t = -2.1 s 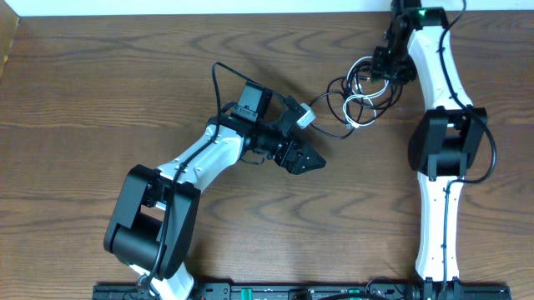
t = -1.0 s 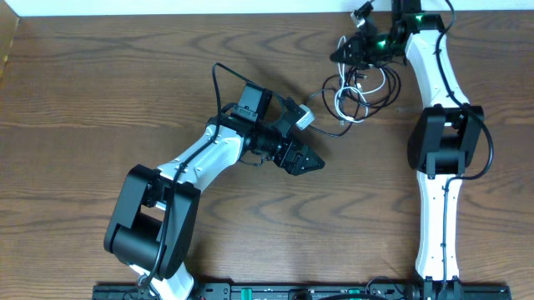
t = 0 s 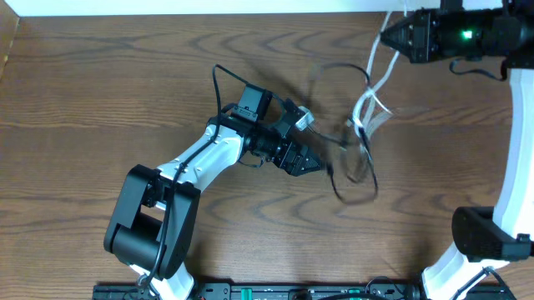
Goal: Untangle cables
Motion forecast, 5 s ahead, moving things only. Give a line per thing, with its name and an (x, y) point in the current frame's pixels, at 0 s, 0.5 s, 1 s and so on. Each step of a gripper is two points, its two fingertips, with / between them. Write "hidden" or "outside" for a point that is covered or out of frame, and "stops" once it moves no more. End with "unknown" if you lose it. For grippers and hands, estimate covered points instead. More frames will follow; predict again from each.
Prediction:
white cable: (374, 83) (404, 99) (381, 77) (385, 81) (388, 81) (419, 73) (459, 81) (467, 106) (467, 132) (467, 142) hidden
long black cable: (349, 137) (379, 144) (366, 140) (366, 139) (347, 134) (284, 117) (254, 112) (261, 117) (265, 127) (254, 130) (227, 133)
short black cable: (358, 155) (392, 145) (371, 135) (372, 133) (366, 132) (346, 121) (331, 107) (336, 110) (339, 112) (342, 114) (348, 118)
robot's left gripper: (304, 151)/(323, 167) (313, 148)/(329, 164) (328, 131)/(336, 154) (346, 124)/(347, 128) (303, 117)/(304, 117) (203, 91)/(204, 91) (185, 87)/(186, 87) (177, 82)/(178, 82) (163, 101)/(164, 101) (141, 107)/(142, 107) (129, 113)/(130, 112)
robot's right gripper: (383, 38)/(383, 38) (412, 56)/(412, 56) (395, 58)/(395, 58) (391, 59)/(391, 59) (409, 54)/(409, 54) (476, 42)/(476, 42) outside outside outside outside outside

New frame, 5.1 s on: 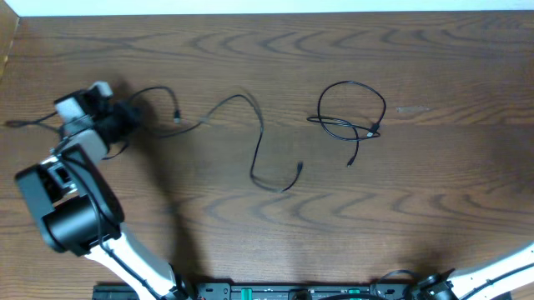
white cable: hidden (531, 152) (530, 167) (528, 179) (527, 182) (530, 182) (531, 182) hidden hidden (531, 217) (531, 217)
long black cable: (221, 134) (251, 146) (282, 154) (301, 160) stops
robot's left gripper: (142, 109)/(143, 108) (223, 102)/(223, 101) (262, 110)/(263, 110) (276, 118)/(277, 118) (275, 118)/(276, 118) (275, 114)/(276, 115) (275, 114)/(276, 115) (276, 113)/(276, 113) (279, 114)/(280, 114) (283, 116)/(284, 116) (283, 116)/(284, 116)
robot's right gripper: outside (512, 82)/(512, 82) outside outside outside outside outside outside outside outside outside

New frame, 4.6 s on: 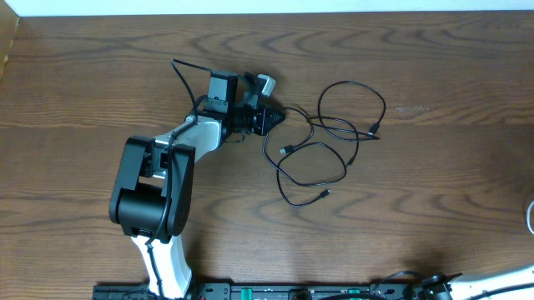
long black cable: (303, 160) (303, 160) (303, 161) (303, 162) (304, 164) (300, 165) stops
short black cable: (350, 119) (350, 119) (350, 119) (350, 119) (350, 119) (350, 119) (350, 119) (362, 124) (380, 122) (413, 110) (460, 105)
robot's left gripper: (283, 116)/(284, 116) (283, 116)/(284, 116) (285, 117)/(285, 117) (287, 118)/(287, 118) (288, 125)/(289, 125) (271, 129)/(272, 129) (266, 130)/(267, 130) (256, 132)/(257, 133) (255, 132)/(256, 133) (255, 133)/(256, 133) (268, 133)/(269, 133)
robot's right gripper: outside outside outside (423, 87)/(466, 94) (378, 111)/(414, 100) (361, 124)/(391, 104) (336, 137)/(361, 117) (342, 133)/(346, 129) (370, 109)/(370, 109) (399, 67)/(399, 67) (505, 39)/(505, 39)

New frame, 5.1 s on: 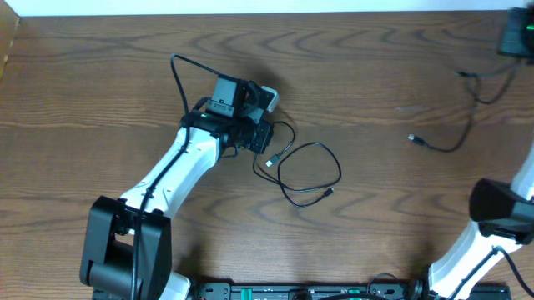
short black cable: (470, 104) (505, 150) (523, 179) (519, 178) hidden hidden hidden hidden hidden hidden hidden
robot's left gripper: (271, 134)/(272, 134) (278, 131)/(279, 132) (280, 132)/(281, 132) (279, 135)/(280, 136) (279, 134)/(280, 135) (279, 134)/(281, 135) (279, 134)/(280, 135) (279, 136)/(280, 137) (279, 136)/(280, 137) (285, 128)/(288, 130) (309, 110)/(316, 117)
robot's right gripper: (530, 44)/(530, 44) outside outside outside outside outside outside outside outside (528, 52)/outside (434, 56)/(468, 62)

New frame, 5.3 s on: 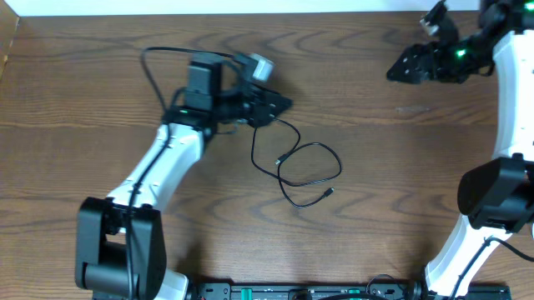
long black cable: (295, 162) (295, 162) (295, 163) (295, 163) (295, 163) (291, 162) (277, 159) (275, 147) (323, 122) (361, 99) (392, 77)
robot's left gripper: (278, 95)/(289, 102) (222, 100)/(239, 100) (203, 110)/(231, 110) (198, 109)/(228, 110) (198, 112)/(228, 113) (198, 112)/(228, 113) (198, 113)/(228, 115) (198, 115)/(228, 116) (198, 115)/(228, 116) (200, 115)/(229, 116) (201, 112)/(230, 113)
robot's right gripper: (388, 76)/(418, 76) (357, 106)/(394, 109) (326, 135)/(365, 137) (300, 159)/(338, 160) (309, 168)/(347, 175) (314, 170)/(337, 175) (311, 172)/(311, 172) (316, 140)/(316, 140) (355, 84)/(355, 84) (393, 59)/(393, 59) (432, 25)/(432, 25)

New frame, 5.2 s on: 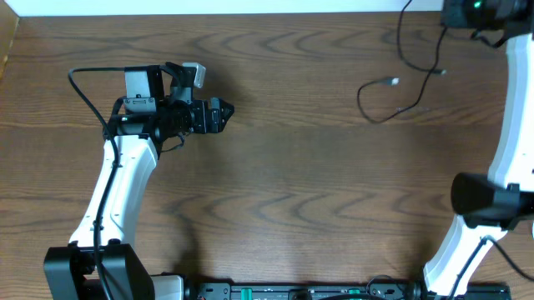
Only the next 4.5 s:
long black cable: (405, 68) (438, 62) (513, 92) (523, 98) (511, 107) (505, 108) stops
robot's left gripper: (203, 107)/(232, 109) (204, 106)/(233, 109) (238, 101)/(267, 111) (246, 103)/(275, 115) (255, 108)/(283, 121) (259, 109)/(288, 123) (259, 109)/(289, 124) (257, 108)/(289, 125) (257, 110)/(289, 126) (253, 105)/(286, 120)
robot's right gripper: (452, 4)/(452, 4) (526, 9)/(526, 9) outside outside outside outside outside (511, 62)/outside outside outside

